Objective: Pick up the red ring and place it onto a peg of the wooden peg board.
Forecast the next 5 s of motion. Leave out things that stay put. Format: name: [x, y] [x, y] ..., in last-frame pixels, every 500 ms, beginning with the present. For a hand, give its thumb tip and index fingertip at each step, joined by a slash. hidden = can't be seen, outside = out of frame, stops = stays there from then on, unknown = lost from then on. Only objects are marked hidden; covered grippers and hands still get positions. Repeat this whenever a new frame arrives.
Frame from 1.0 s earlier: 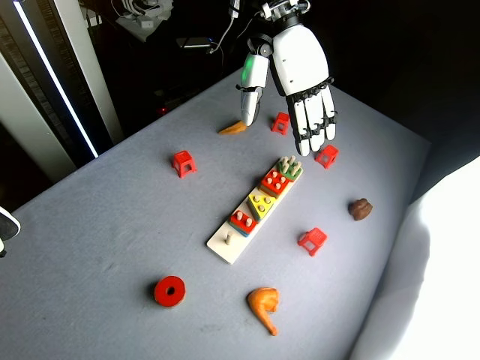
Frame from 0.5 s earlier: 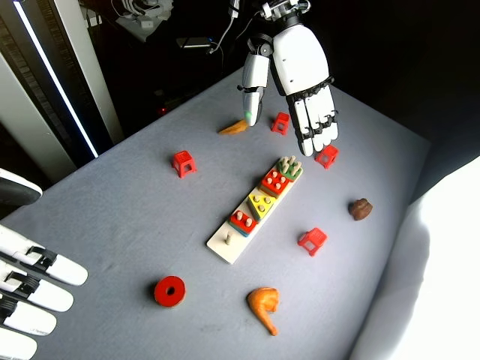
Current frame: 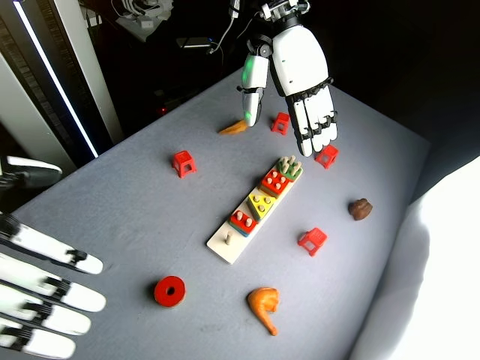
left robot hand: [60, 173]/[101, 267] [98, 225]/[145, 293] [133, 261]/[186, 310] [152, 270]/[194, 308] [160, 279]/[190, 301] [159, 282]/[183, 299] [158, 282]/[182, 299] [157, 282]/[181, 299] [179, 256]/[204, 273] [203, 227]/[228, 244] [213, 222]/[238, 237]

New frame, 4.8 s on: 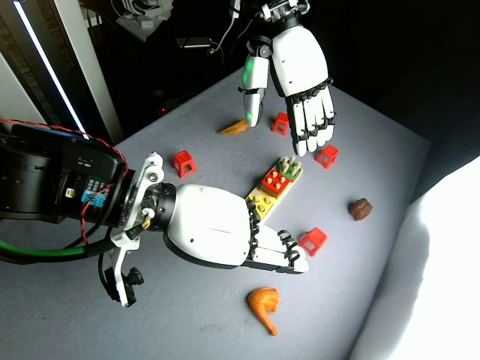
wooden peg board with coloured shapes: [255, 211] [255, 211] [255, 211] [255, 211] [255, 210] [254, 210] [251, 212] [248, 217] [246, 222] stops
left robot hand: [211, 220]/[236, 236] [216, 223]/[242, 238] [220, 222]/[246, 236] [219, 223]/[245, 237] [216, 226]/[242, 240] [214, 228]/[240, 243] [210, 232]/[236, 247] [206, 237]/[234, 253] [205, 232]/[247, 251] [182, 213]/[217, 236] [116, 211]/[102, 239]

